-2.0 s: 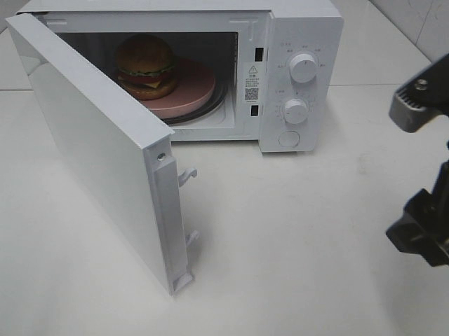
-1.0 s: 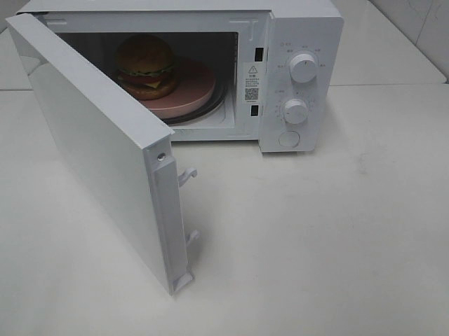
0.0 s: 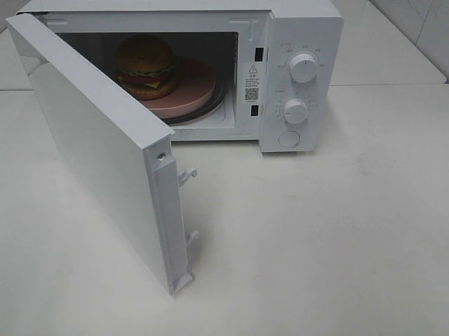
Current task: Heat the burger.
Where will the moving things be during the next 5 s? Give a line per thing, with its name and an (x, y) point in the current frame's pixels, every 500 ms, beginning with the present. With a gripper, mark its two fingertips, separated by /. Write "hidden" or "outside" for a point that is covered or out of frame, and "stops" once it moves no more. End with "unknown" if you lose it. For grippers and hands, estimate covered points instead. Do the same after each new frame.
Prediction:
white microwave door: (104, 144) (104, 144) (104, 144) (104, 144) (104, 144) (104, 144) (104, 144) (104, 144) (111, 139) (119, 133) (138, 113)
left gripper: outside outside outside outside outside outside outside outside outside (88, 105)/(93, 112) (127, 88)/(132, 94)

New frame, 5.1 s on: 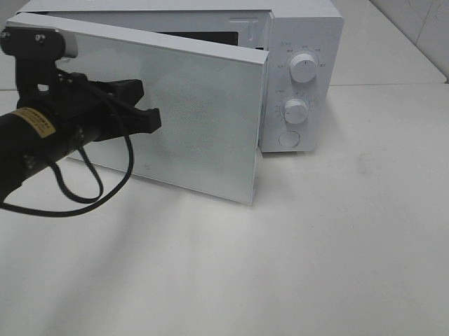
white microwave door: (142, 108) (146, 91) (146, 88) stops
left gripper: (137, 84)/(142, 90) (171, 52)/(177, 56) (176, 51)/(182, 54) (180, 49)/(187, 52) (136, 106)/(143, 109) (60, 134)/(67, 136) outside outside outside outside outside

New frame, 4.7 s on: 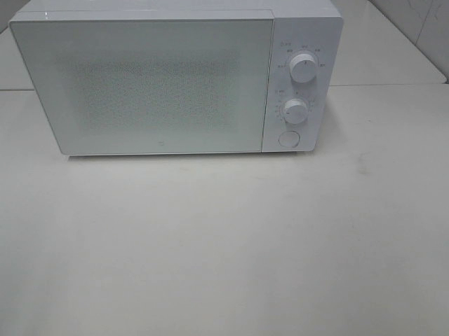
right gripper: outside outside outside outside outside outside outside (440, 63)/(448, 70) (402, 90)/(442, 98) (341, 124)/(393, 129) (298, 116)/(343, 120)

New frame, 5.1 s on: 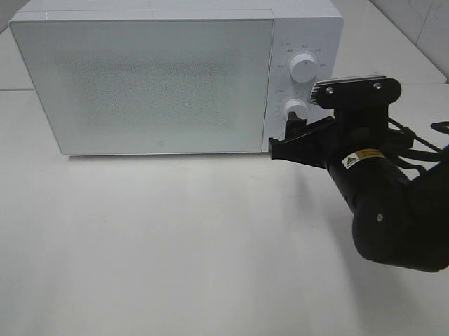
right gripper: (292, 115)/(337, 119) (273, 113)/(319, 114) (271, 110)/(318, 112) (270, 108)/(316, 110) (273, 107)/(313, 109) (279, 107)/(310, 110) (284, 106)/(307, 110) (285, 106)/(306, 113) (286, 105)/(305, 116) stops

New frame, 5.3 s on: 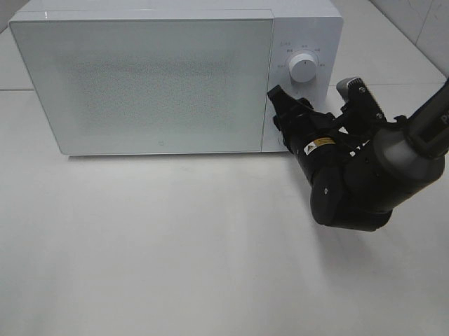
right gripper: (288, 104)/(304, 118) (289, 102)/(302, 120) (291, 101)/(300, 121) (293, 100)/(298, 121) (294, 100)/(296, 122) (295, 100)/(295, 122) (296, 98)/(295, 125) (299, 98)/(300, 146) (294, 110)/(292, 157) (288, 123)/(283, 164) (290, 156)/(306, 188)

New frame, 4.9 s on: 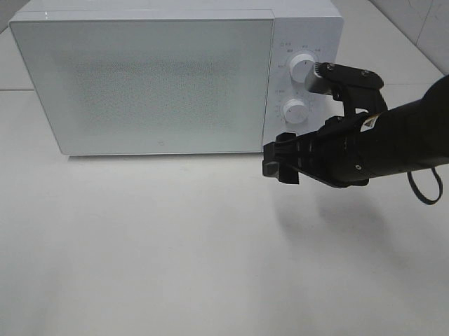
right gripper: (283, 137)/(289, 180) (314, 202)/(352, 207) (415, 186)/(429, 208) outside outside outside outside outside (438, 56)/(448, 66) (417, 87)/(448, 96) (368, 121)/(418, 125)

